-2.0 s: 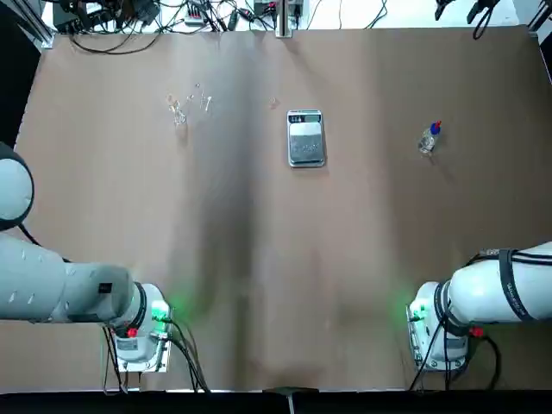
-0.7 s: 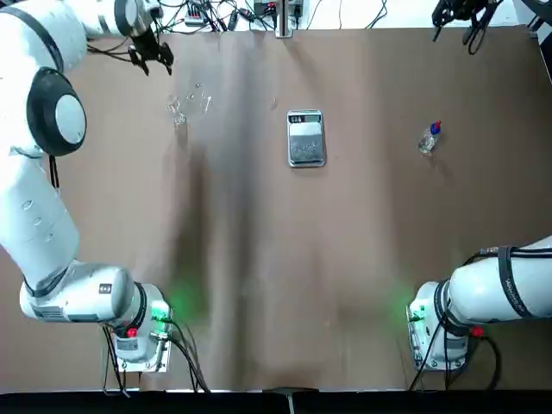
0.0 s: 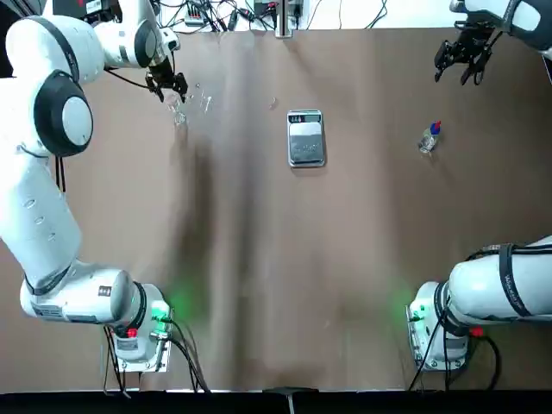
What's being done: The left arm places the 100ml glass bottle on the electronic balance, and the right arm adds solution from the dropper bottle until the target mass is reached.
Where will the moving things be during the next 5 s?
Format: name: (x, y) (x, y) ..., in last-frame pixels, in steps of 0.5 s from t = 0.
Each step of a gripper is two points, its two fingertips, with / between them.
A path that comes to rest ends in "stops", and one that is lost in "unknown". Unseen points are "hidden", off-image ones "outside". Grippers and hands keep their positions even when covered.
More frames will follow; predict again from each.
clear glass bottle: (177, 110) (177, 110) (177, 110) (177, 110) (176, 101) (199, 87) (236, 98) (270, 113) (289, 127) (299, 137) (303, 137)
left gripper: (162, 102)/(184, 102) (164, 106)/(181, 106) (167, 108)/(179, 108) (167, 107)/(179, 107) (167, 97)/(179, 97) (190, 84)/(204, 84) (229, 96)/(242, 95) (263, 112)/(277, 111) (281, 125)/(296, 124) (292, 134)/(307, 132) (297, 135)/(311, 133)
right gripper: (436, 81)/(462, 84) (441, 96)/(461, 100) (439, 109)/(453, 111) (433, 120)/(445, 123) (432, 123)/(444, 126) (433, 123)/(443, 126) stops

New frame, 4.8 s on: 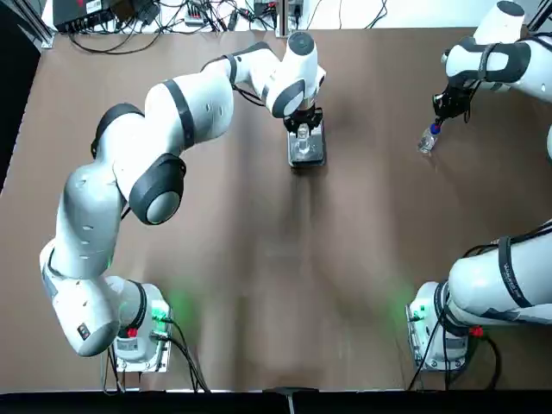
glass dropper with red bulb: (434, 132) (435, 131) (435, 130) (435, 129) (436, 128) (437, 126) (440, 120) (442, 117) (443, 113) (445, 108) (445, 102)
right gripper: (436, 123)/(439, 125) (438, 122)/(441, 123) (439, 120)/(441, 122) (439, 119)/(442, 121) (440, 117)/(443, 119) (441, 114)/(444, 116) (444, 108)/(448, 110) (446, 105)/(450, 106) (448, 101)/(451, 103) (451, 96)/(454, 98) (450, 90)/(454, 92)

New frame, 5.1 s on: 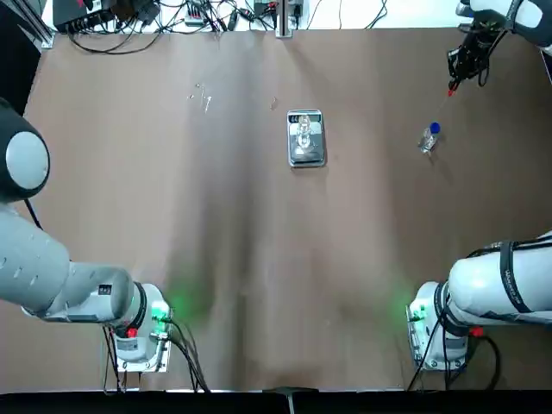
glass dropper with red bulb: (445, 100) (434, 94) (417, 89) (400, 85) (384, 83) (366, 77) (343, 74) (322, 80) (315, 91) (312, 103) (311, 109)
right gripper: (450, 89)/(454, 91) (438, 82)/(442, 83) (422, 76)/(425, 78) (404, 73)/(408, 75) (389, 71)/(392, 72) (371, 65)/(374, 67) (348, 62)/(352, 64) (327, 68)/(331, 70) (319, 79)/(323, 81) (316, 91)/(320, 92) (315, 97)/(318, 99)

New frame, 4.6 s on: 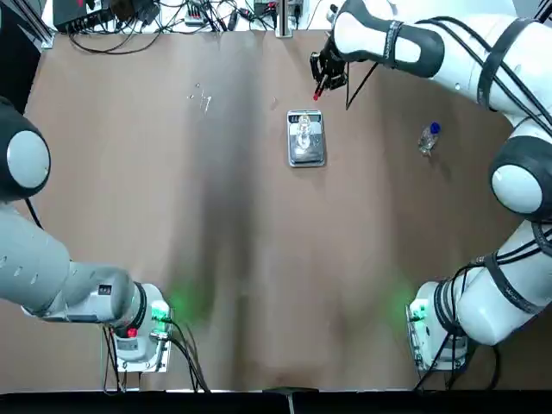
glass dropper with red bulb: (311, 105) (311, 110) (309, 110) (307, 110) (309, 107) (308, 107) (307, 105) (313, 95) (358, 72) (413, 65) (440, 87)
right gripper: (316, 93)/(319, 95) (315, 98)/(318, 100) (312, 98)/(316, 100) (311, 97)/(314, 99) (312, 95)/(315, 96) (312, 95)/(316, 97) (311, 93)/(314, 95) (317, 83)/(320, 85) (362, 60)/(365, 62) (418, 53)/(422, 55) (446, 76)/(449, 77)

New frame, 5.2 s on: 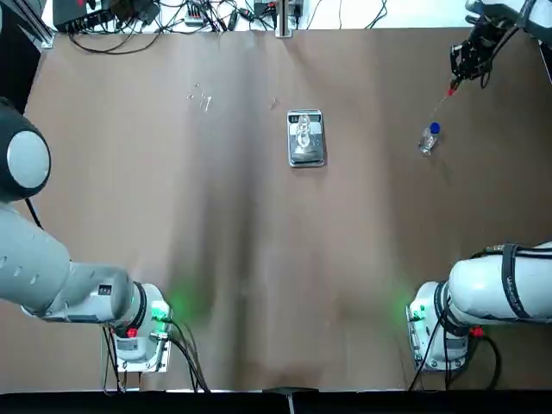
glass dropper with red bulb: (445, 99) (450, 106) (449, 106) (451, 110) (448, 114) stops
right gripper: (451, 88)/(455, 90) (456, 95)/(460, 96) (456, 96)/(460, 97) (457, 101)/(461, 103) (454, 104)/(457, 106) stops

